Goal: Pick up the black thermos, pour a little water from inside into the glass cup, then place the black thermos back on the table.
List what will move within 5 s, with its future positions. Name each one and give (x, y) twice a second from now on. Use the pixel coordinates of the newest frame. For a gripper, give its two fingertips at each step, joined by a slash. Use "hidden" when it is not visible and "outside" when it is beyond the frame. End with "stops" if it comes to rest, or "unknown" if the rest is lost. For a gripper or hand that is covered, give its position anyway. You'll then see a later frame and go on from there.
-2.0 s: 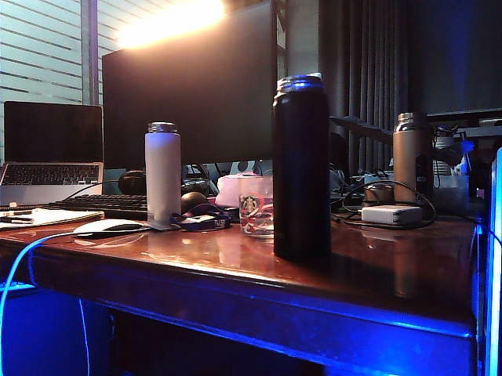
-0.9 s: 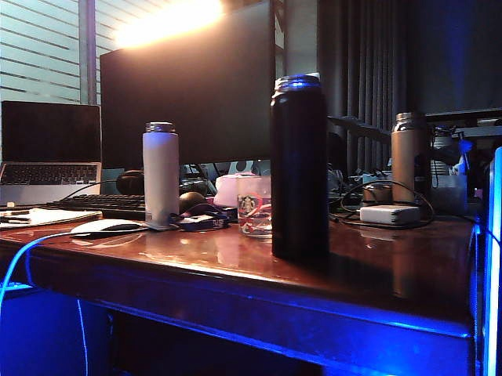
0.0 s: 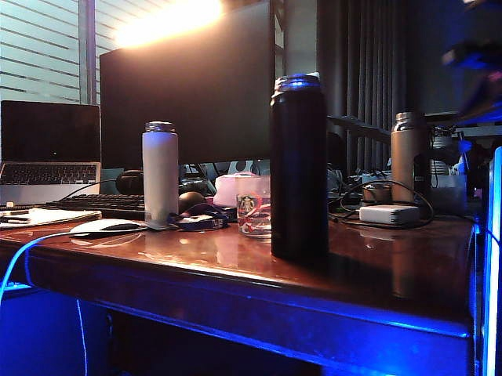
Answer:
black thermos: (300, 168) (300, 168) (300, 168) (300, 168) (299, 168) (298, 168) (297, 168) (298, 168) (302, 168) (320, 150) (316, 136)
robot's right gripper: (455, 116)/(458, 116) (395, 106)/(410, 108) (358, 97)/(420, 106) (296, 119)/(366, 122) (277, 149)/(347, 154) (267, 156)/(332, 162) (261, 175)/(323, 180) (268, 174)/(317, 178) (274, 174)/(320, 177) (301, 149)/(344, 145) (296, 148)/(331, 137)

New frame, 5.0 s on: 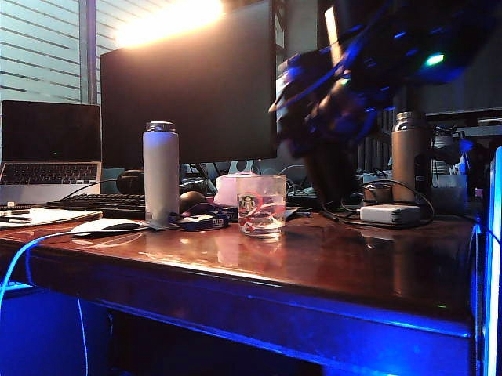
black thermos: (316, 136) (323, 152) (330, 162) (331, 164) (330, 166) (331, 166) (327, 157) (325, 154) (325, 151) (321, 141) (320, 142)
robot's right gripper: (296, 148)/(331, 136) (304, 171)/(332, 151) (318, 185)/(339, 158) (320, 184)/(337, 155) (319, 188)/(338, 160) (324, 191)/(337, 161) (322, 180)/(331, 148) (323, 177)/(326, 143) (326, 176)/(323, 142) (323, 163)/(318, 130) (323, 164)/(316, 131)

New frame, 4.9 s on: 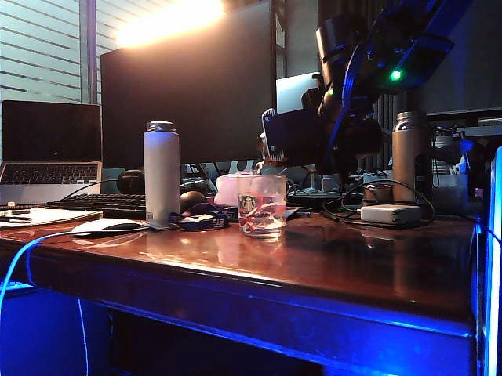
black thermos: (320, 142) (320, 142) (320, 143) (321, 146) (321, 152) (320, 151) (327, 126) (341, 119) (326, 145) (324, 161) (322, 168)
robot's right gripper: (323, 164)/(316, 131) (323, 164)/(316, 131) (323, 166)/(316, 133) (319, 167)/(321, 134) (312, 175)/(326, 146) (311, 174)/(326, 146) (308, 141)/(339, 127) (316, 132)/(354, 128) (295, 151)/(331, 155) (293, 169)/(329, 173) (287, 164)/(333, 170)

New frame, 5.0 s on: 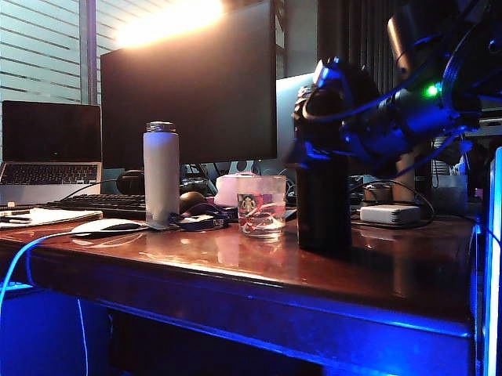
robot's right gripper: (287, 165)/(333, 170) (289, 152)/(337, 159) (291, 159)/(340, 165) (301, 141)/(352, 150) (334, 139)/(390, 142) (393, 64)/(420, 63) outside outside outside stops

